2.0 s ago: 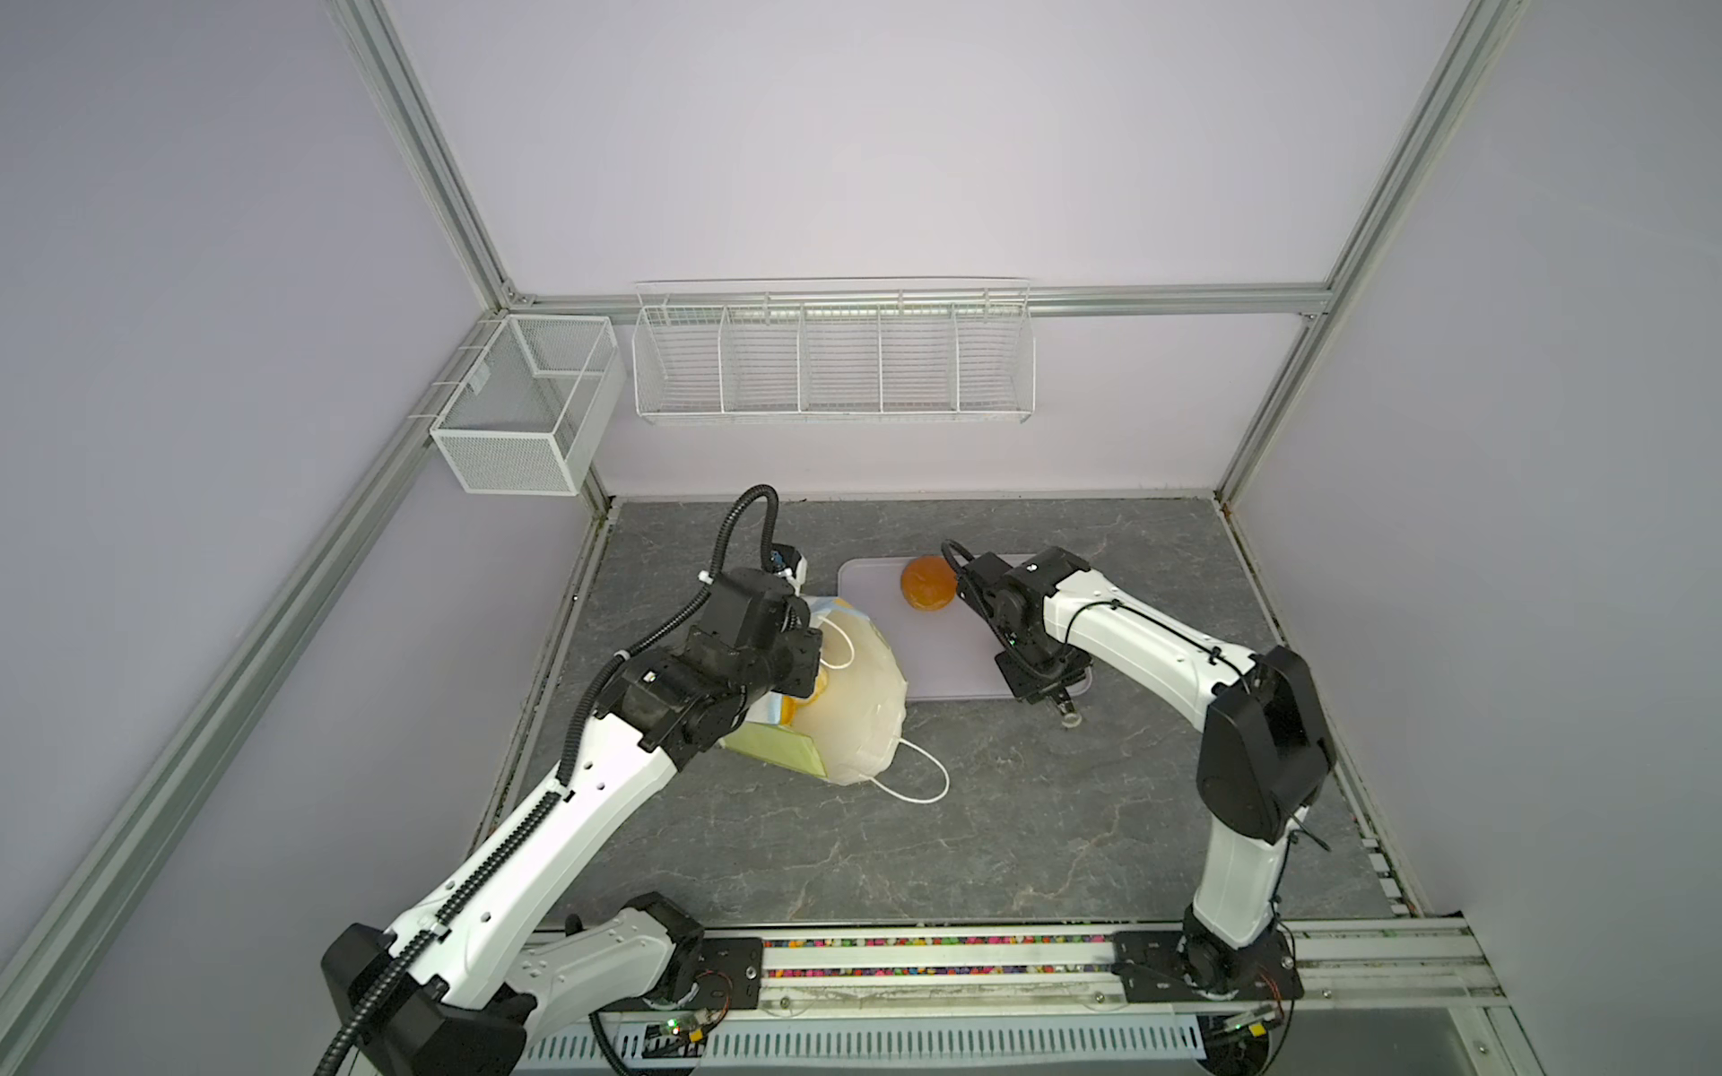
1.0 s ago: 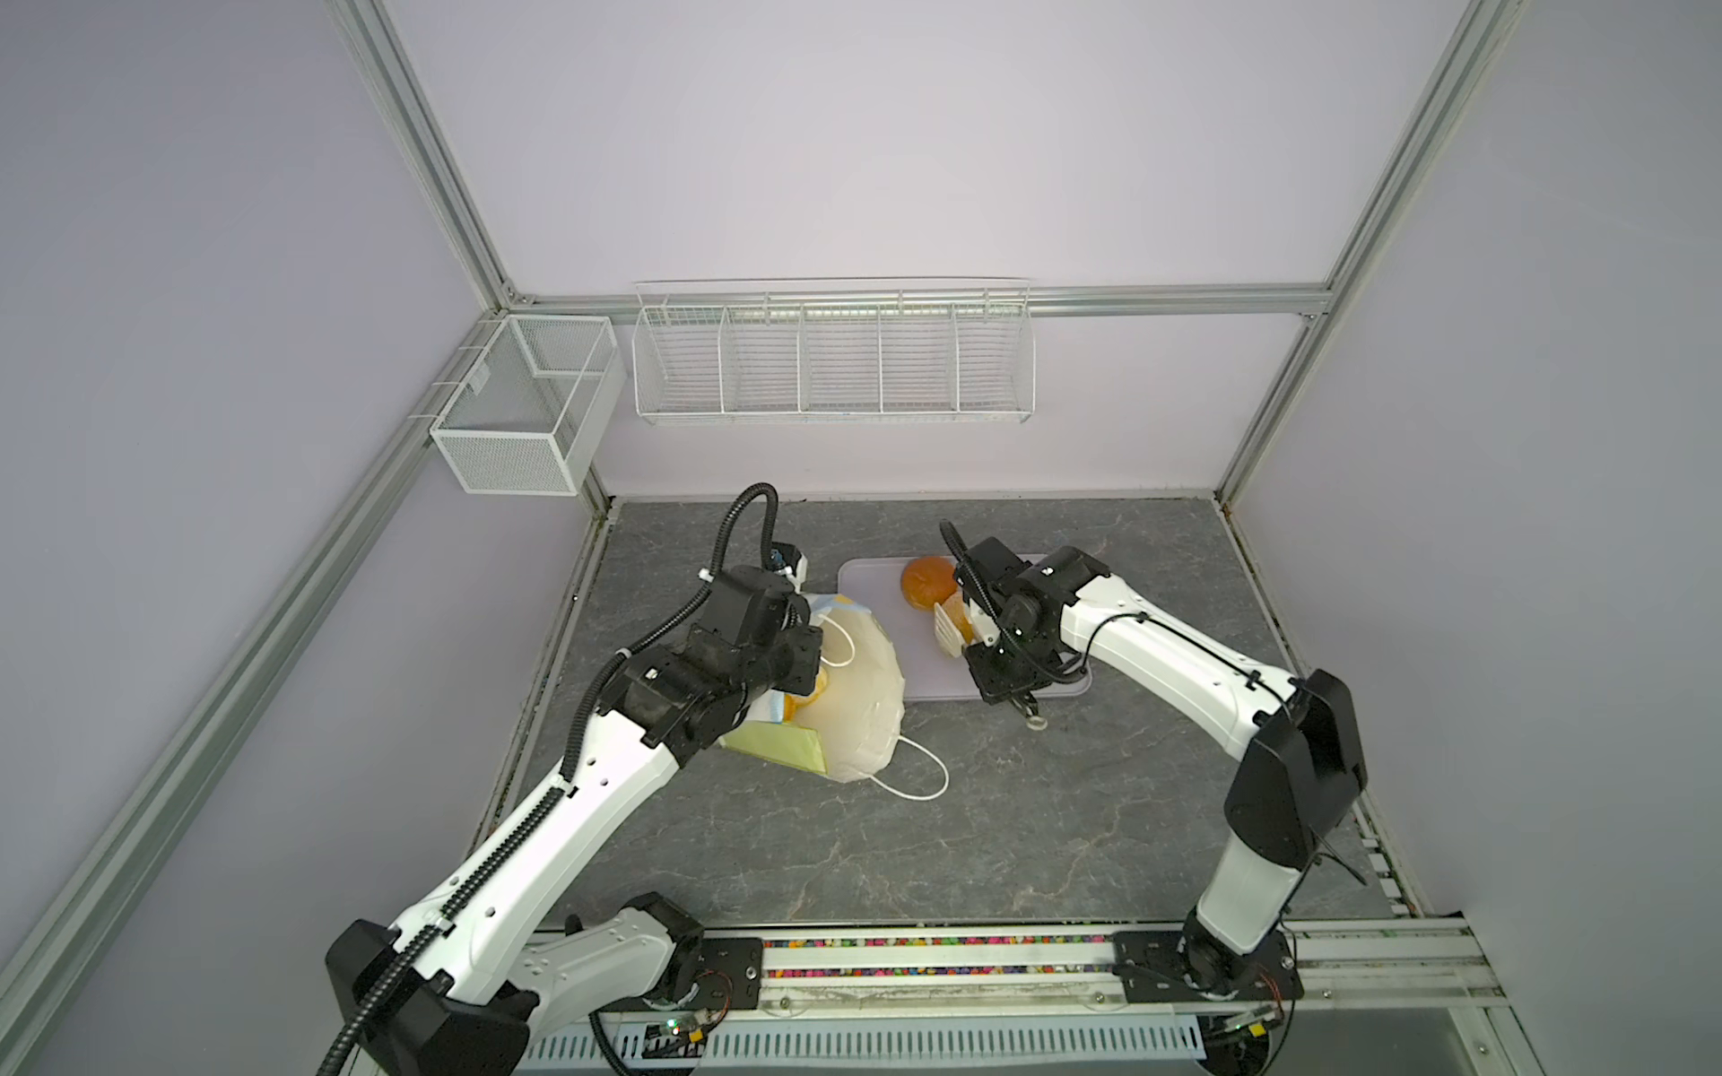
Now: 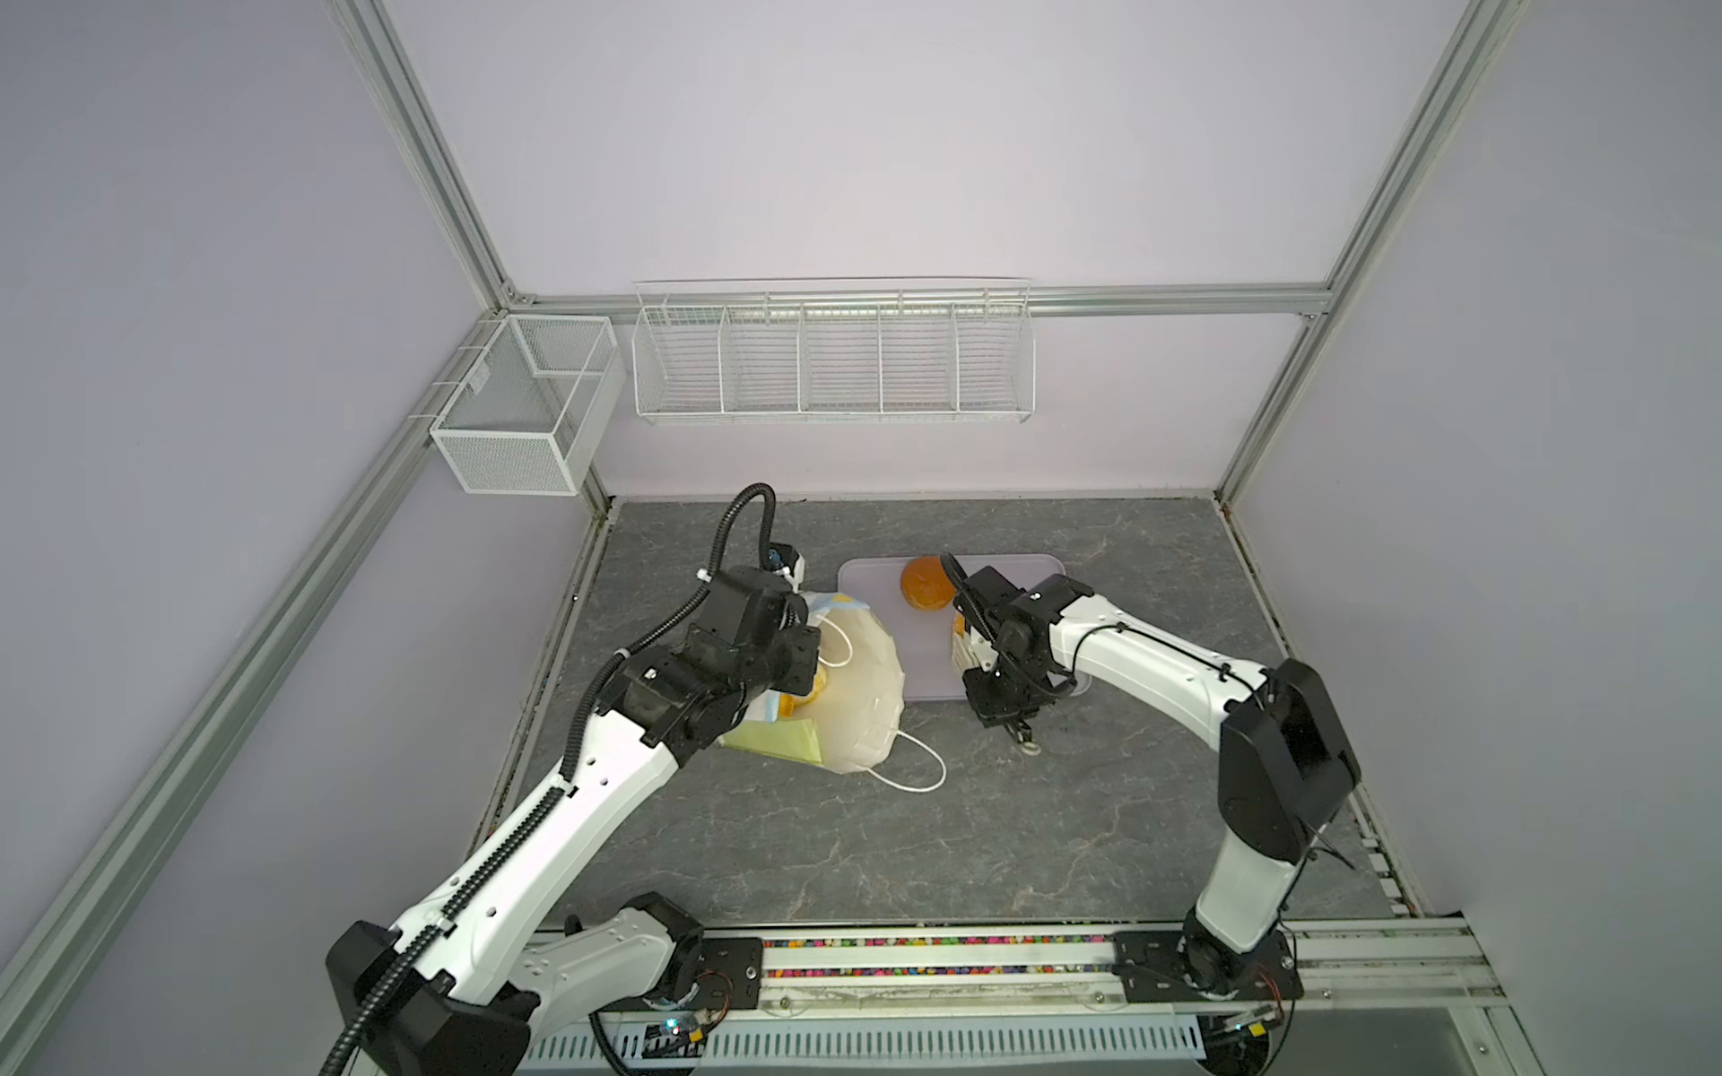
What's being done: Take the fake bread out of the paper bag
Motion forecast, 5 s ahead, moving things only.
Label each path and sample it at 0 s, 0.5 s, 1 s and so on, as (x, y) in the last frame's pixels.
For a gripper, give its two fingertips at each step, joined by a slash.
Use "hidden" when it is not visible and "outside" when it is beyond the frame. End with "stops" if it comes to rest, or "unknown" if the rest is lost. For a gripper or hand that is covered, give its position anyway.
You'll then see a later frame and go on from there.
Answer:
patterned paper bag: (813, 683) (814, 672) (815, 670) (813, 676) (802, 693) (804, 704) (802, 716) (805, 724) stops
oval bread roll: (966, 627) hidden hidden hidden hidden (985, 594) stops
left gripper: (802, 619)/(810, 621) (800, 626)/(808, 629) (799, 629)/(807, 632) (799, 629)/(807, 632) (800, 630)/(808, 633) (802, 635)/(810, 638) (804, 648)/(812, 651) (807, 654)/(815, 656) (810, 656)/(818, 659) stops
right gripper: (958, 621)/(979, 616) (964, 602)/(985, 599) (963, 589)/(986, 584) (956, 586)/(977, 582) (930, 594)/(948, 591) (894, 676)/(910, 670) (842, 708)/(862, 699) (807, 726)/(829, 713) (788, 718)/(813, 705) (783, 721)/(807, 707) (815, 733)/(836, 714)

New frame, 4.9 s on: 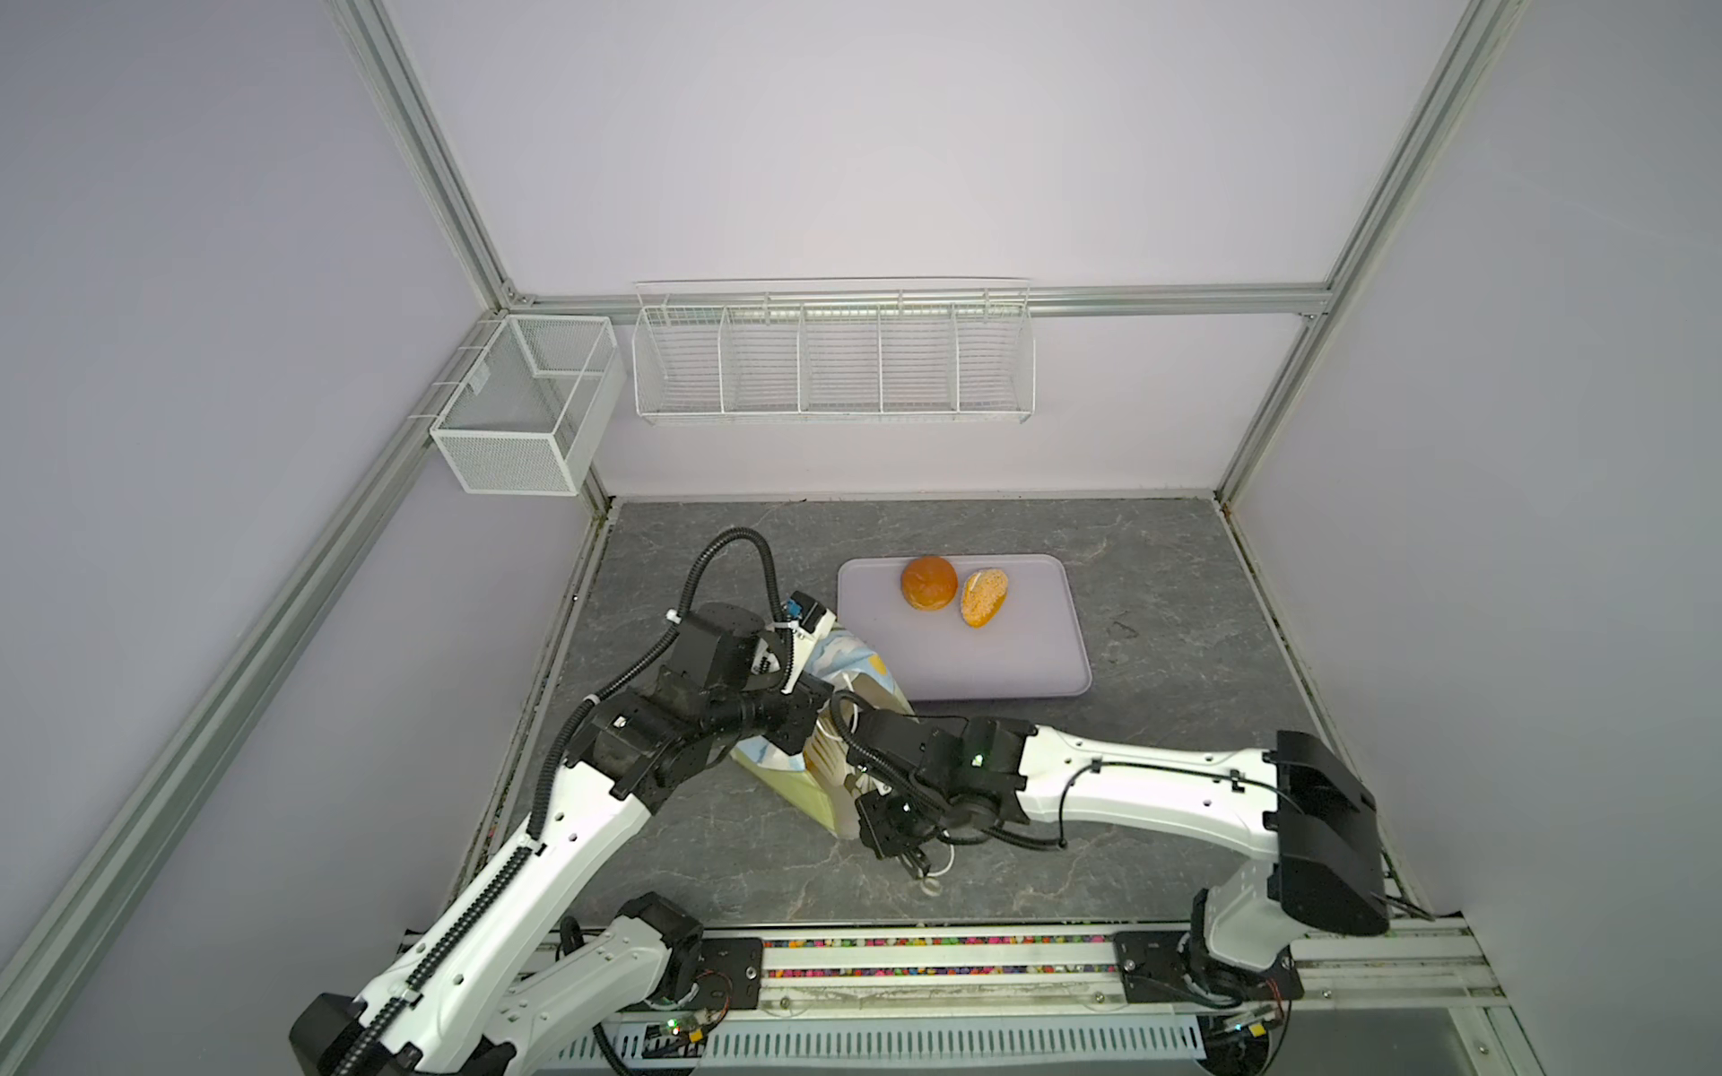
striped yellow croissant: hidden (821, 737) (829, 724) (845, 707) (840, 731) (833, 734) (816, 749) (813, 753) (813, 756) hidden hidden
left gripper: (818, 664)/(826, 667) (816, 664)/(824, 667) (814, 655)/(822, 657) (813, 633)/(821, 636) (813, 626)/(821, 628) (815, 626)/(823, 629) (815, 653)/(823, 655) stops
right gripper: (813, 732)/(834, 713) (824, 737)/(844, 721) (845, 720)/(862, 709) (875, 692)/(892, 688) (860, 718)/(876, 706) (838, 732)/(858, 716) (819, 734)/(845, 713) (802, 747)/(836, 717) (799, 749)/(828, 724) (803, 745)/(828, 725) (822, 743)/(840, 729)

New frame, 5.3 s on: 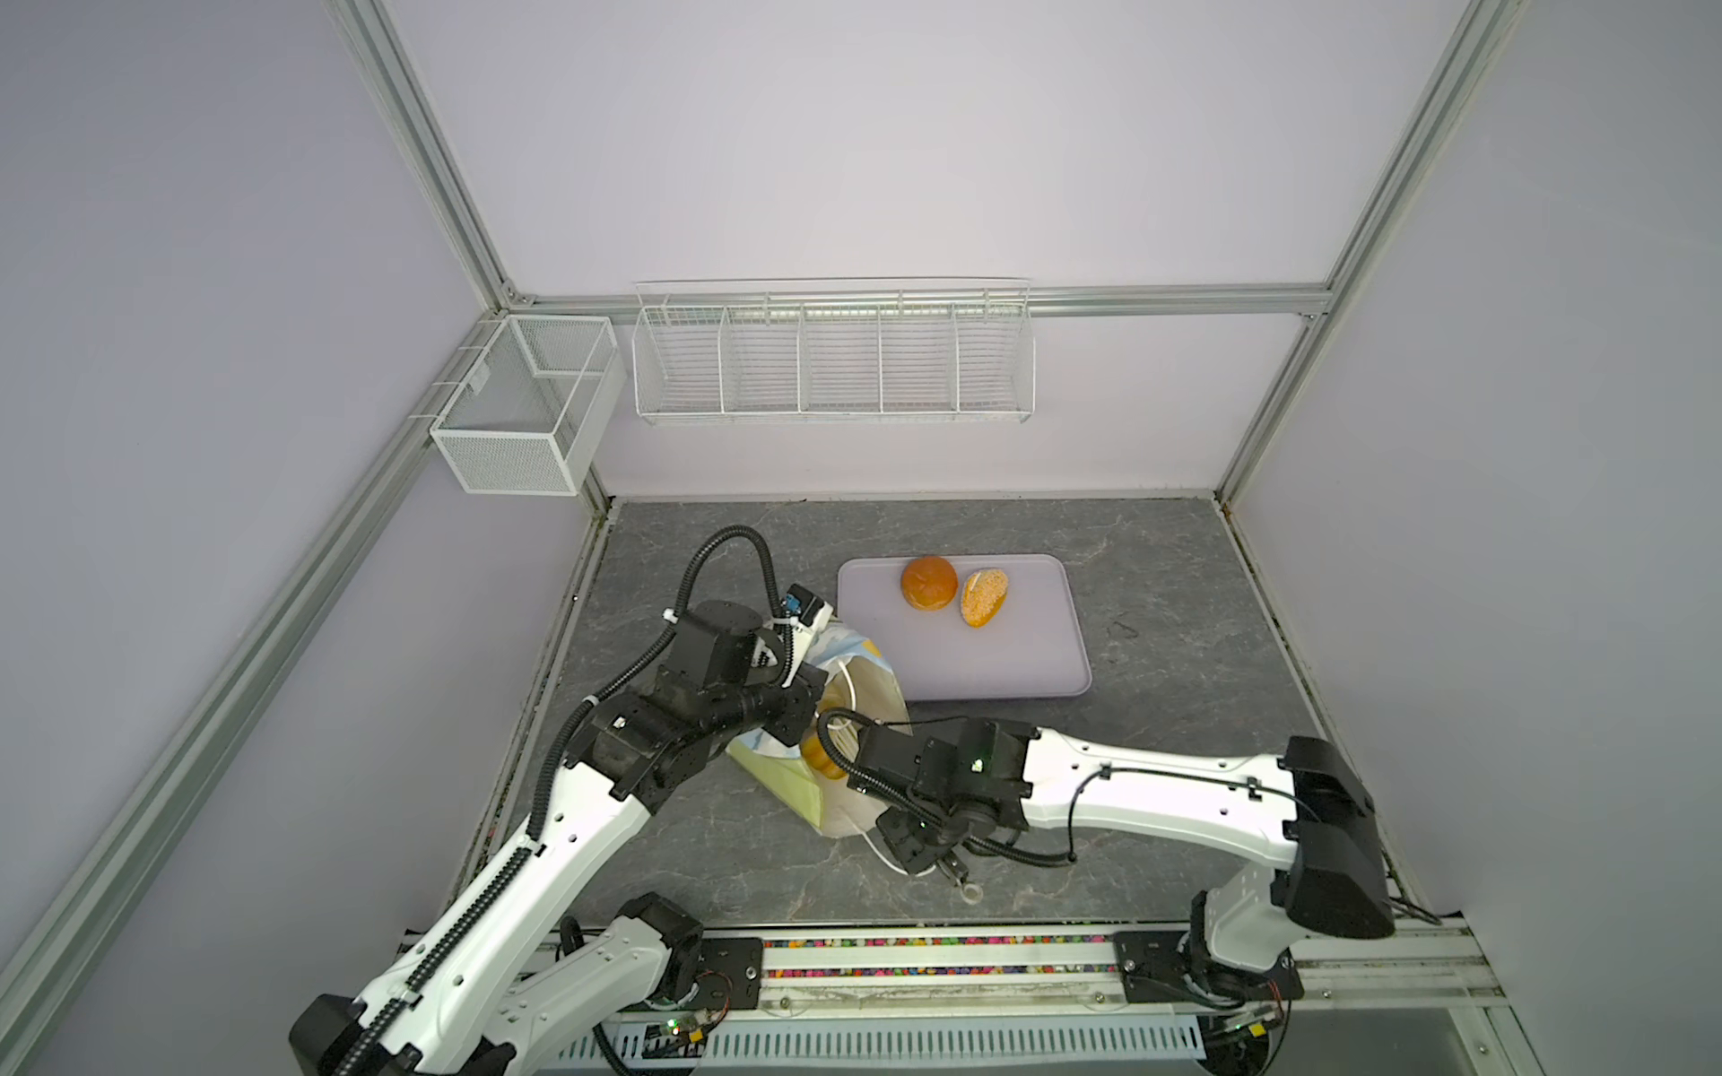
patterned paper bag: (813, 726) (810, 705) (810, 689) stops
striped yellow croissant: (826, 751) (837, 697) (877, 651) (936, 604) (1005, 601) (1031, 615) (1025, 602) stops
left gripper: (815, 659)/(823, 662) (818, 621)/(826, 624) (807, 603)/(815, 605) (800, 594)/(808, 597) (793, 596)/(801, 598) (788, 601)/(796, 604) (788, 606)/(796, 609) (788, 610)/(796, 612) (788, 615)/(796, 617) stops
right gripper: (834, 742)/(848, 732) (858, 678)/(853, 697) (899, 632)/(891, 654) (963, 587)/(952, 609) (1033, 583)/(1022, 606) (1054, 596)/(1042, 616) (1048, 569)/(1037, 596) (1048, 560)/(1047, 581) (1050, 549)/(1065, 560) (1052, 535)/(1071, 543) (981, 605)/(996, 605)

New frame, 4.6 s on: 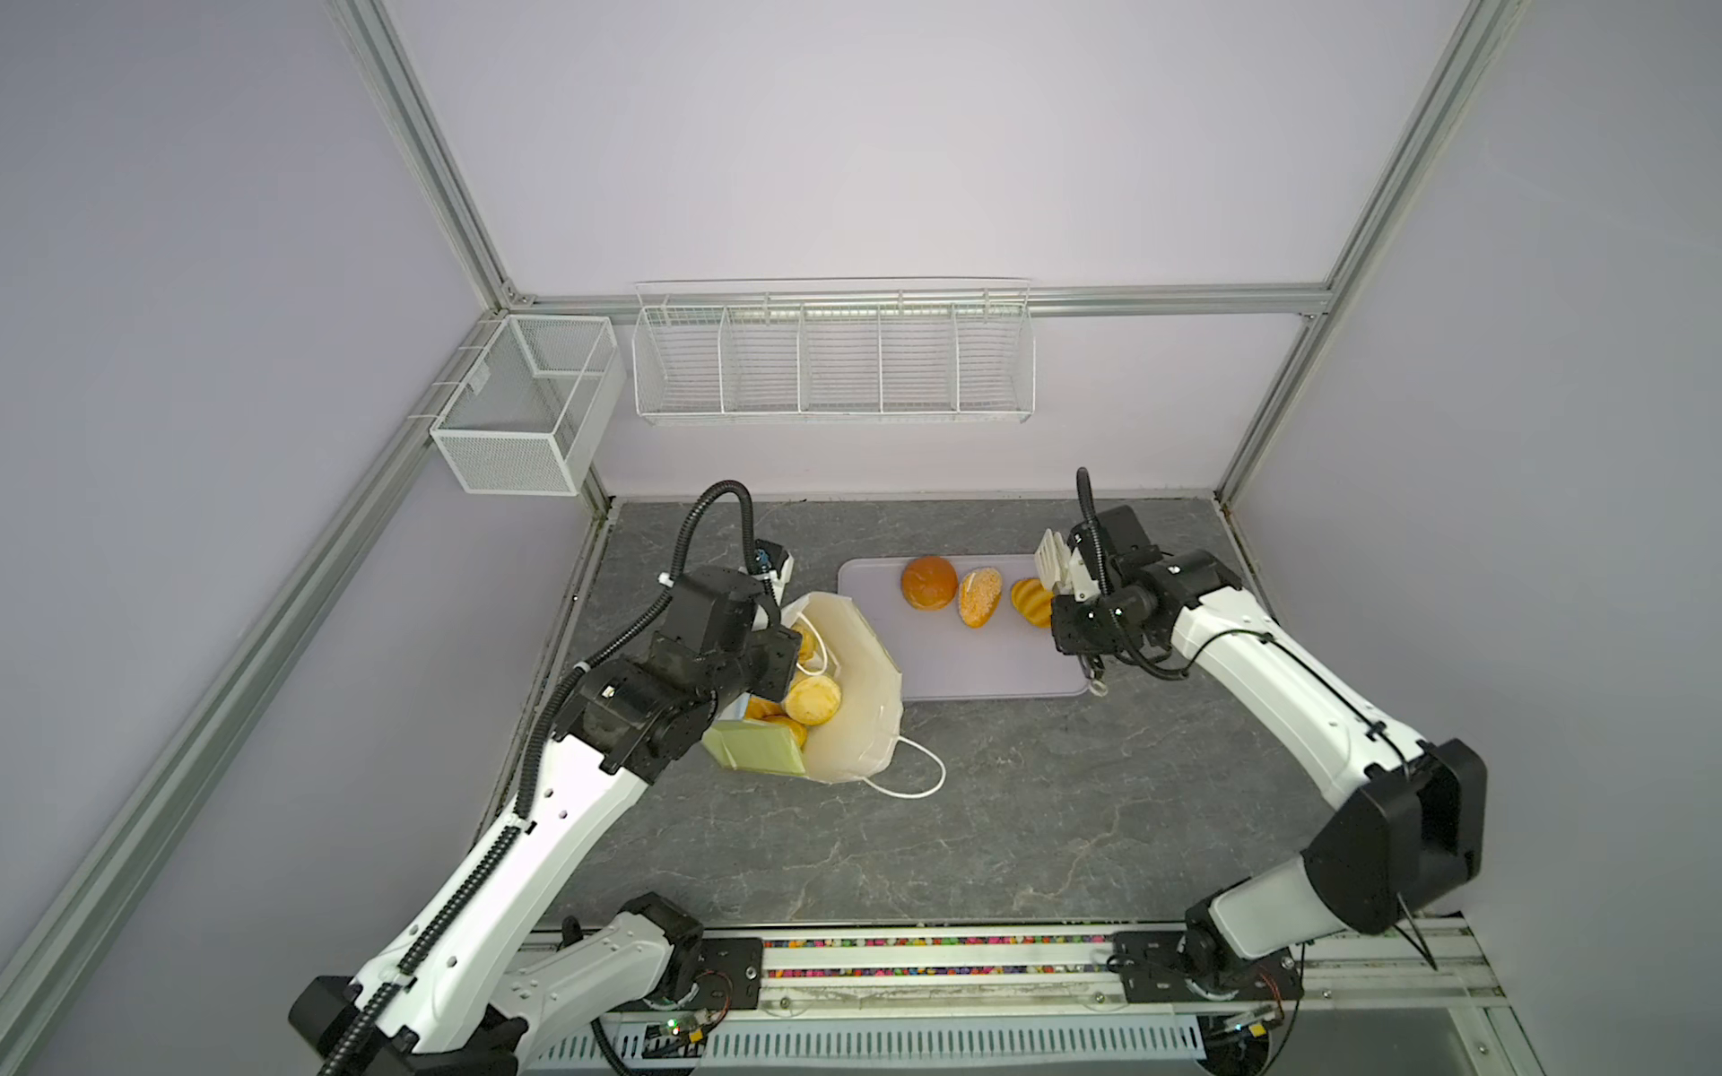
patterned paper bag: (799, 689) (802, 683) (784, 690) (759, 668) (762, 677) (780, 693) (799, 709) stops
round scored golden bun: (810, 699) (807, 694) (805, 701) (759, 672) hidden hidden hidden hidden hidden hidden hidden
left gripper: (786, 621)/(794, 624) (780, 627)/(788, 629) (760, 602)/(768, 605) (752, 567)/(760, 570) (804, 590)/(813, 592) (829, 617)/(837, 620) (840, 643)/(848, 646) (822, 671)/(830, 673) stops
right gripper: (1044, 538)/(1063, 541) (966, 621)/(979, 621) (914, 639)/(928, 642) (908, 619)/(920, 624) (918, 631)/(929, 636) (873, 678)/(891, 672) (816, 731)/(843, 713) (791, 749)/(821, 730) (785, 731)/(814, 714) (780, 712)/(810, 697) (783, 703)/(812, 691)

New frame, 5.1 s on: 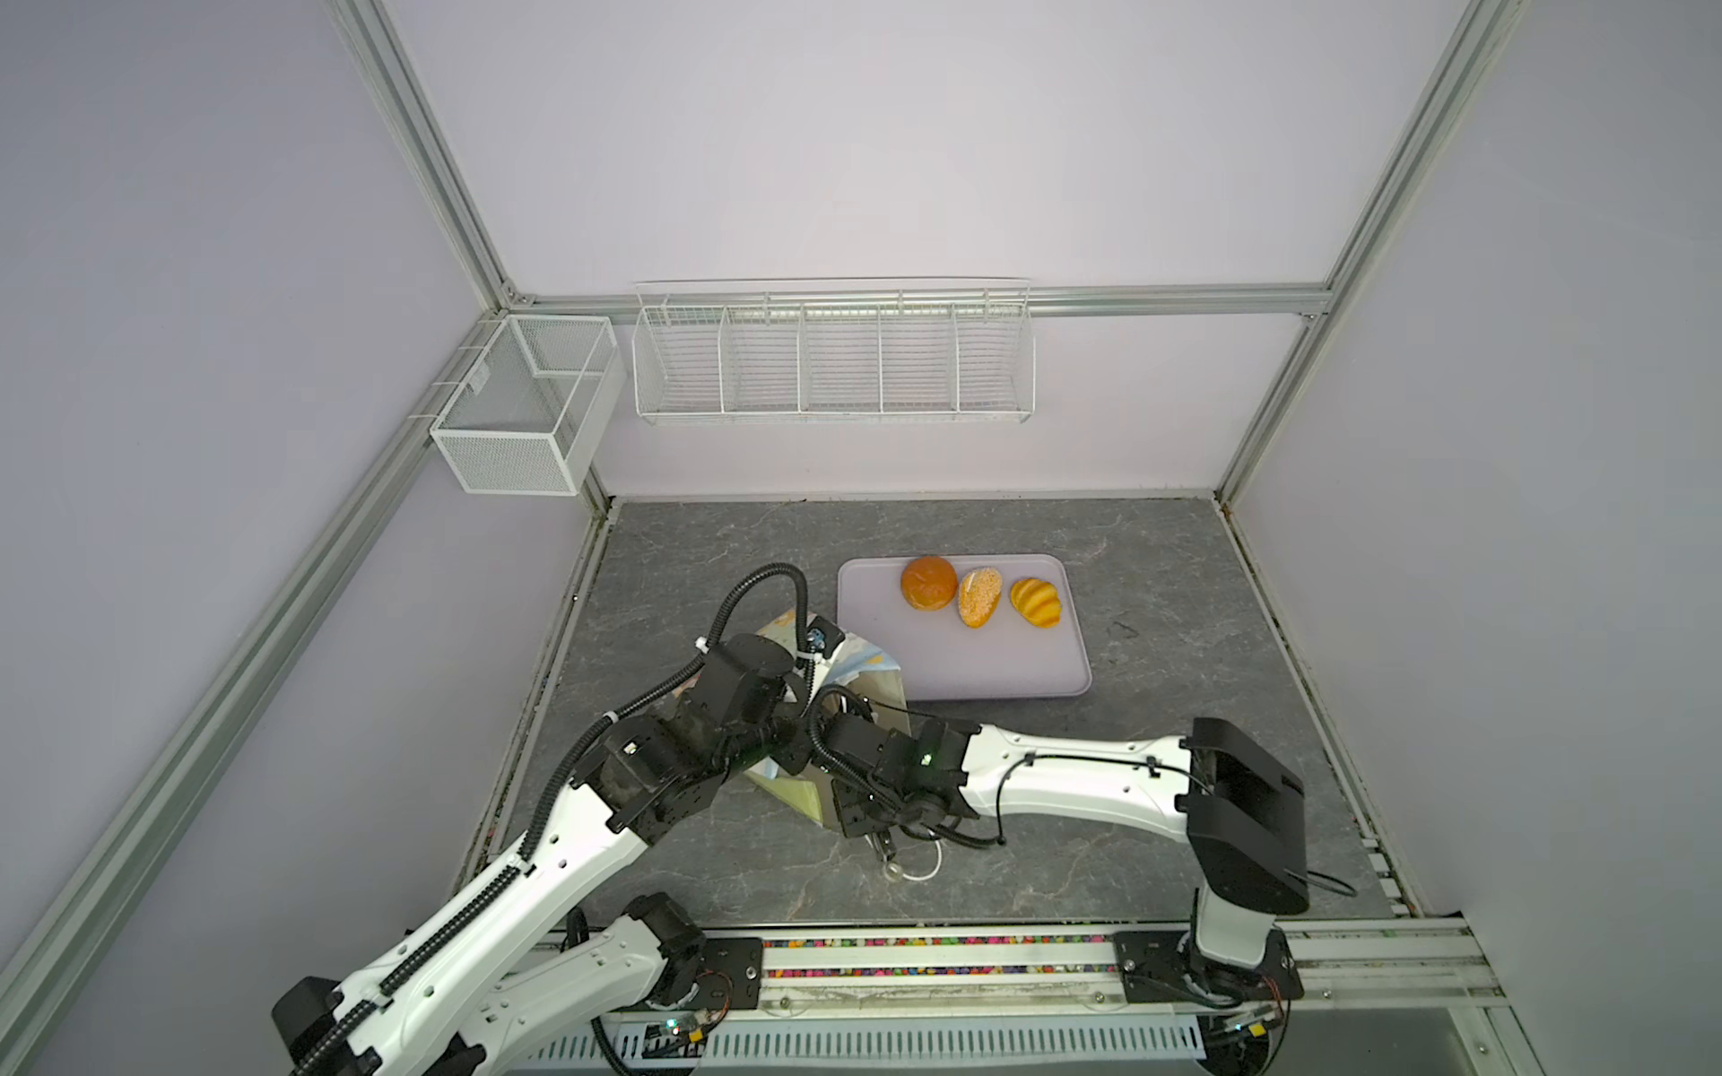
round scored golden bun: hidden hidden hidden (864, 699) (886, 668) (972, 609) (980, 606) (977, 635) (989, 646) (1001, 654) (1001, 654)
right gripper: (786, 702)/(813, 691) (805, 710)/(826, 701) (833, 717)/(846, 715) (864, 704)/(861, 713) (897, 668)/(887, 684) (981, 609)/(972, 625) (988, 602)/(980, 618) (986, 625)/(979, 641) (1010, 643)/(1009, 655) (1033, 666)/(1046, 664) (1001, 663)/(1014, 662)

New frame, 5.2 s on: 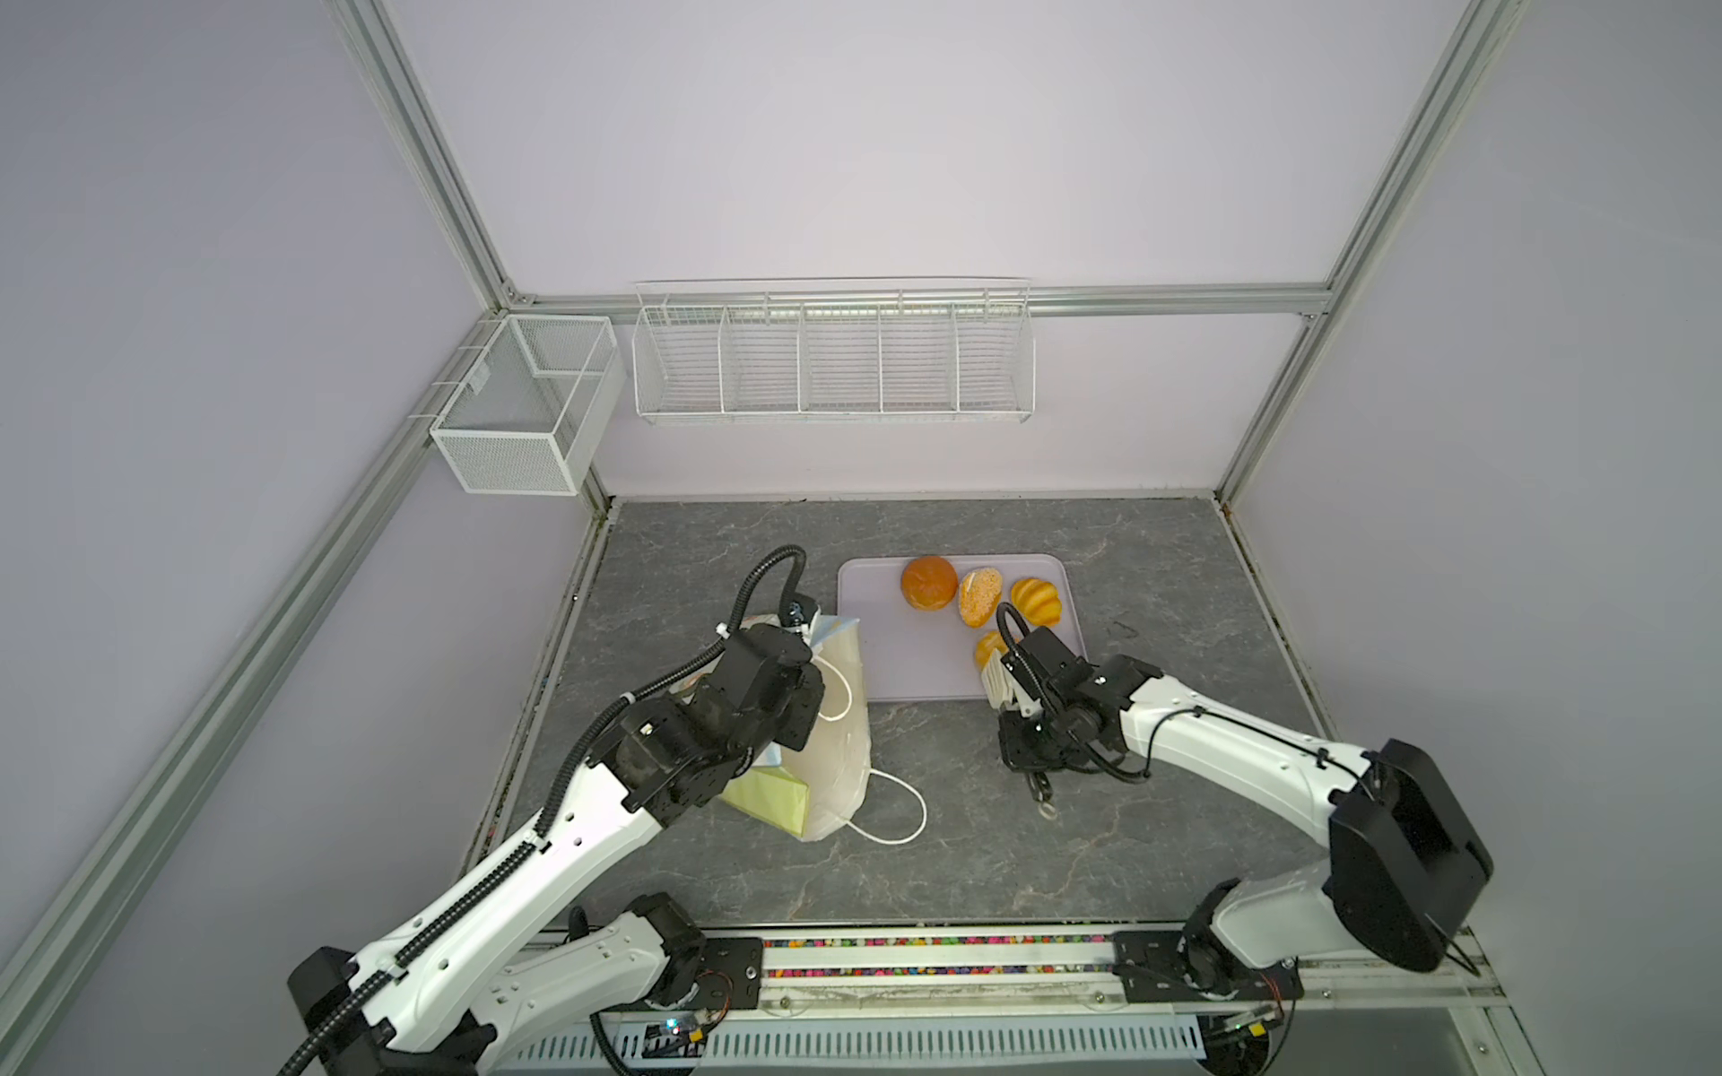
patterned paper bag: (783, 724) (783, 726) (786, 729) (787, 737) (788, 745) (791, 737) (791, 731) (783, 723) (791, 716) (798, 707) (805, 697)
left gripper: (805, 654)/(813, 656) (805, 654)/(813, 656) (810, 662)/(818, 664) (810, 677)/(818, 679) (810, 691)/(818, 694) stops
right gripper: (990, 662)/(1004, 662) (1004, 638)/(1017, 638) (952, 662)/(963, 667) (870, 716)/(889, 709) (788, 769)/(815, 751) (784, 758)/(814, 739) (766, 741)/(799, 722) (759, 718)/(791, 702) (765, 714)/(794, 699) (771, 707)/(797, 695) (778, 697)/(802, 686)

